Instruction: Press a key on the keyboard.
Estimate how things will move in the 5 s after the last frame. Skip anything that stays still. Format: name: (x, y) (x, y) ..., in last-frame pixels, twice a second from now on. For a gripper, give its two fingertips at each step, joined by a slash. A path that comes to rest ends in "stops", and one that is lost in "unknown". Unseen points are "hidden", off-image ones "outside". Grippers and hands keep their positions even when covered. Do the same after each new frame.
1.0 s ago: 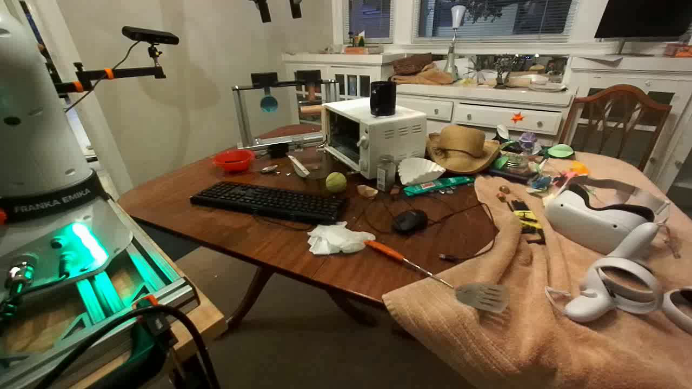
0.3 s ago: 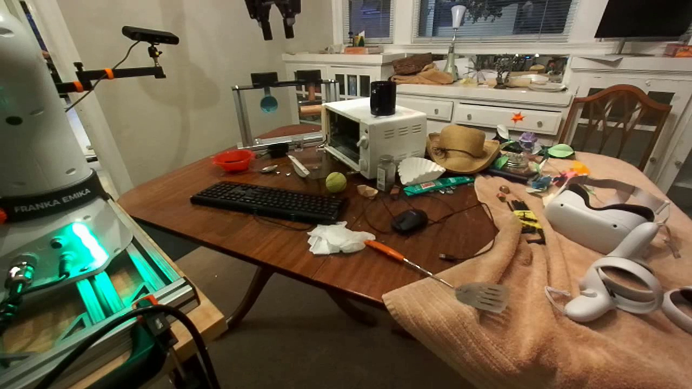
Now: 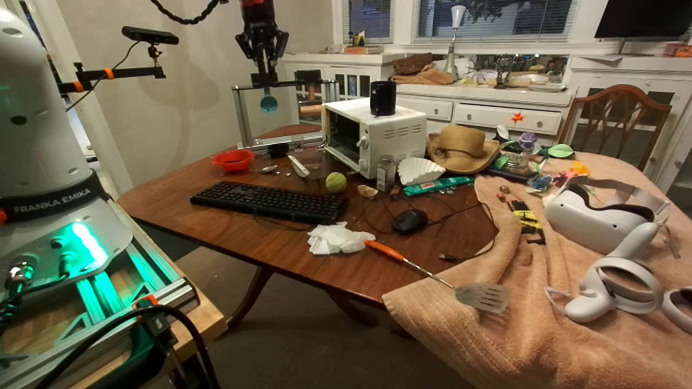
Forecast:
gripper: (274, 76)/(265, 77) (274, 111)/(274, 111) (276, 123)/(276, 123) (274, 131)/(274, 131) (261, 157)/(261, 157) (257, 178)/(257, 178) (261, 184)/(261, 184) (260, 186)/(260, 186) (257, 191)/(257, 191) stops

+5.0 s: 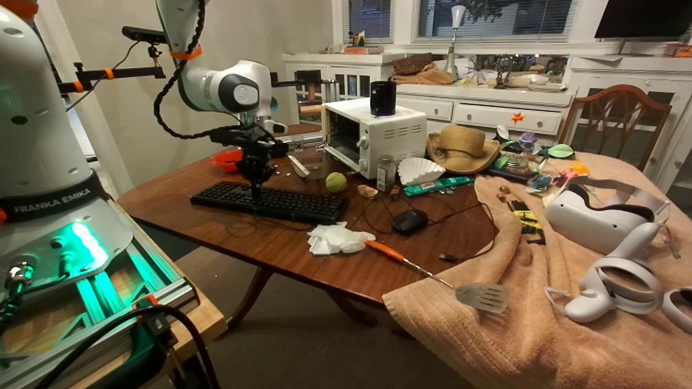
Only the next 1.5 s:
gripper: (257, 194)/(256, 194) (257, 194)/(256, 194) (257, 181)/(257, 181) (264, 156)/(252, 153)

